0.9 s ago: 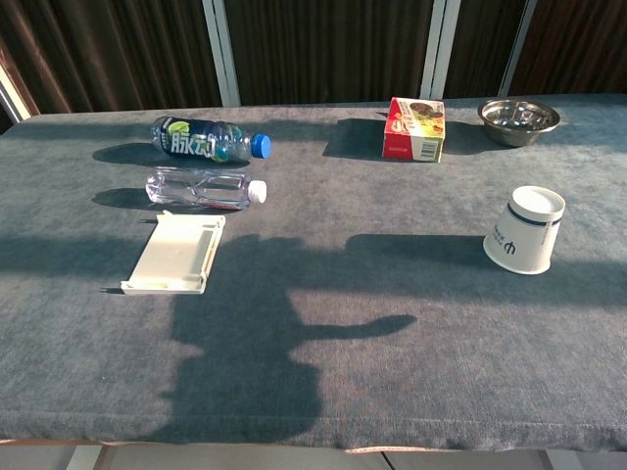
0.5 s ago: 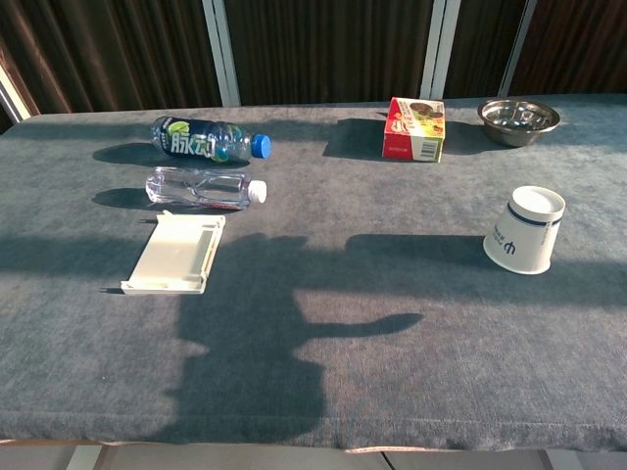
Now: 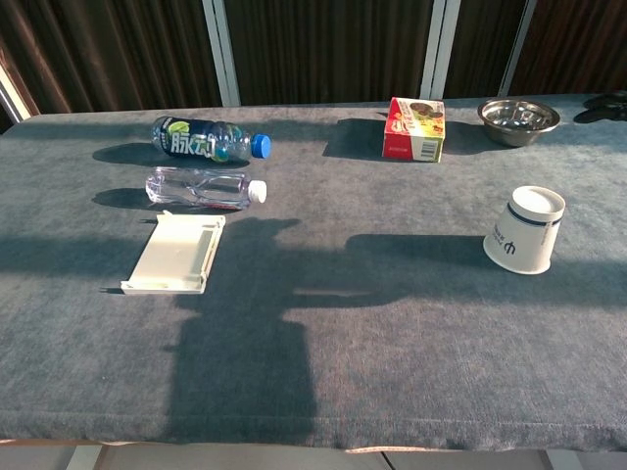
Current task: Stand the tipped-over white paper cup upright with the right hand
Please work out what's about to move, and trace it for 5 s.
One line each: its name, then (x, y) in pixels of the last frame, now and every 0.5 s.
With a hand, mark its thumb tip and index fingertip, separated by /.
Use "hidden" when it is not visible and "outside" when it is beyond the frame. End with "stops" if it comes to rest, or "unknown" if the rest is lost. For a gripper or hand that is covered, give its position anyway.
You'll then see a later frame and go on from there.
white paper cup: (525, 231) (523, 230) (520, 227) (501, 228) (481, 251) (494, 255) (498, 255) (492, 249) (476, 240) (491, 254) (515, 268)
right robot hand: (625, 166)/(575, 119) (572, 209)/(527, 165) (536, 232)/(498, 191) (520, 230)/(486, 190) (511, 255)/(472, 211) (539, 278)/(482, 211) (544, 281)/(477, 202) (509, 277)/(464, 215) (475, 273)/(444, 221) (493, 279)/(454, 227) (515, 298)/(453, 232)

